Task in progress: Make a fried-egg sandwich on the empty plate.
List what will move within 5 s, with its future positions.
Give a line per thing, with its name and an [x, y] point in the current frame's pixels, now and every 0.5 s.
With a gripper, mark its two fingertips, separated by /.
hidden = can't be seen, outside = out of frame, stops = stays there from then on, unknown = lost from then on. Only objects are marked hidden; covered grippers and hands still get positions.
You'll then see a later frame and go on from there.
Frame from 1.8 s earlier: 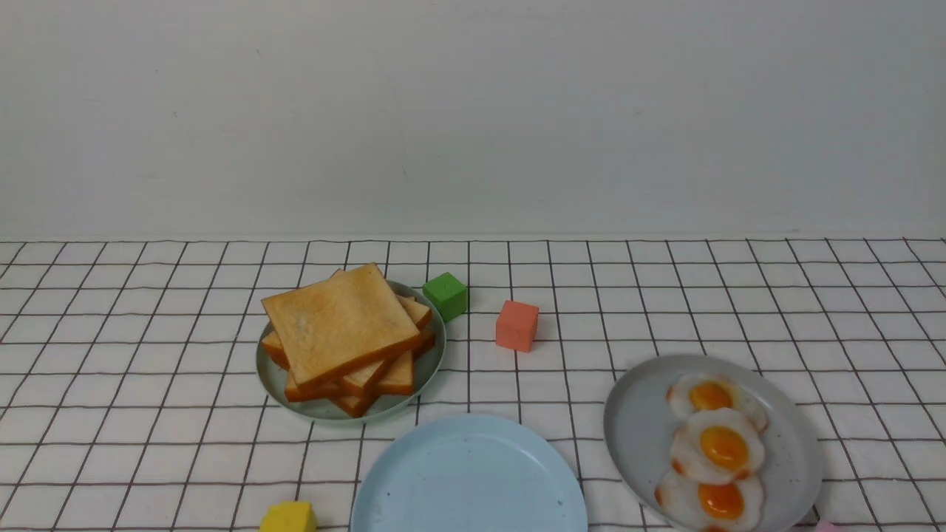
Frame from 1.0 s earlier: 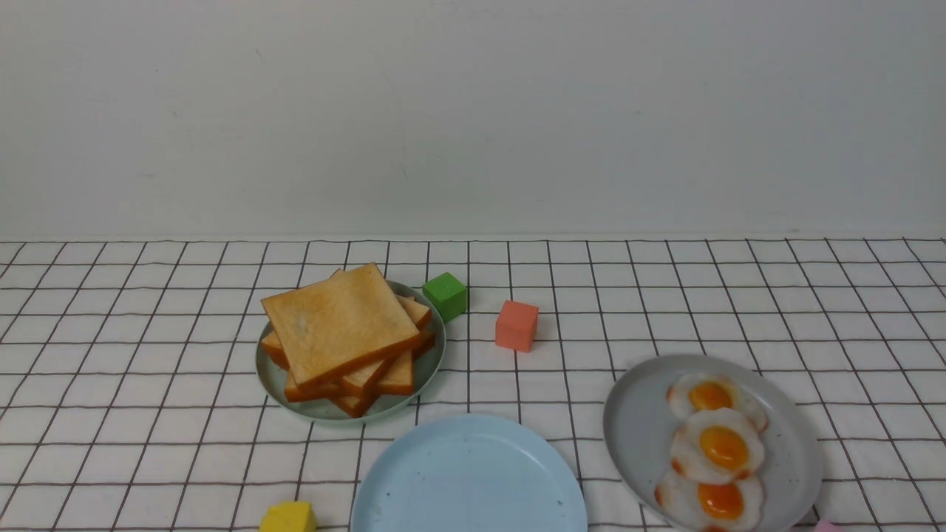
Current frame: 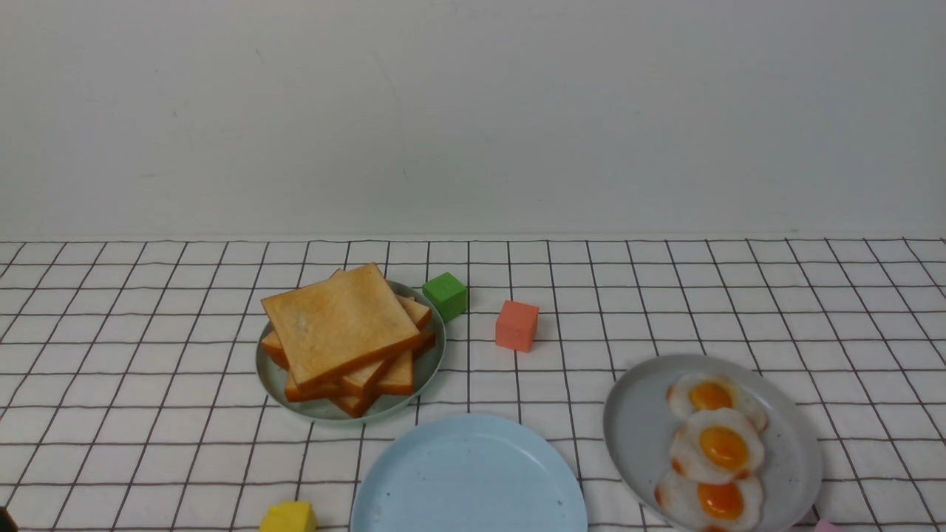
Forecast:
toast slice: [340, 324] [340, 324] [340, 324] [340, 324] [340, 324] [340, 324] [340, 324] [346, 324] [374, 301] [429, 399] [451, 481]
robot's left gripper: outside outside outside outside [189, 304]/[217, 285] [217, 303]/[247, 272] [250, 313]/[277, 281] [282, 308]/[297, 290] [278, 240]/[280, 238] [410, 385]/[413, 383] [392, 429]/[403, 425]
robot's right gripper: outside outside outside outside [812, 400]/[838, 395] [800, 443]/[822, 432] [783, 426]/[804, 417] [779, 420]/[799, 413] [778, 421]/[799, 414] [775, 417]/[795, 411] [776, 412]/[797, 405]

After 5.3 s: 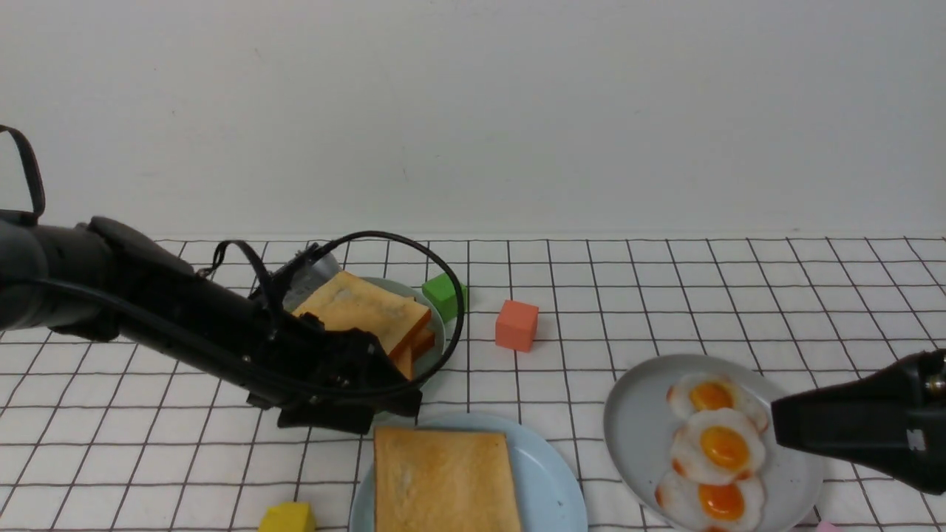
fried egg: [718, 446] [718, 446] [718, 446] [718, 446] [714, 443] [639, 439] [465, 438] [436, 474] [439, 486] stops
robot's left gripper: [376, 425]/[417, 410] [265, 317]/[325, 306] [404, 440]/[404, 440] [446, 464]/[446, 464] [445, 465]/[445, 465] [431, 447]/[431, 447] [268, 415]/[268, 415] [259, 438]/[260, 438] [304, 380]/[309, 381] [253, 345]/[259, 343] [256, 336]/[300, 319]
robot's right gripper: [776, 419]/[797, 413] [801, 440]/[825, 434] [782, 436]/[827, 448] [745, 410]/[775, 433] [731, 432]/[754, 451] [744, 402]/[749, 406] [506, 391]/[511, 394] [459, 449]/[473, 454] [498, 434]/[553, 421] [722, 408]/[787, 381] [779, 441]/[844, 406]

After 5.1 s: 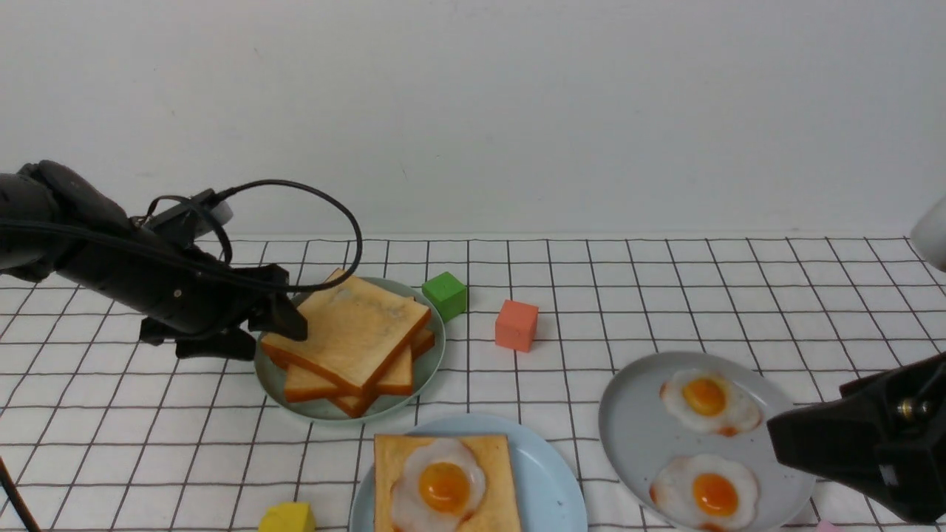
toast slice: [347, 331] [344, 319] [397, 361] [462, 461] [464, 483] stops
robot's left gripper: [260, 348]/[305, 331] [287, 342]/[291, 340] [300, 294]/[302, 294] [397, 440]/[398, 441] [368, 427]/[400, 453] [187, 404]/[263, 428] outside outside outside outside outside
robot's right gripper: [779, 441]/[844, 406] [780, 440]/[845, 405] [783, 447]/[848, 411] [786, 454]/[850, 417] [809, 500]/[816, 496] [924, 450]/[924, 450] outside stops

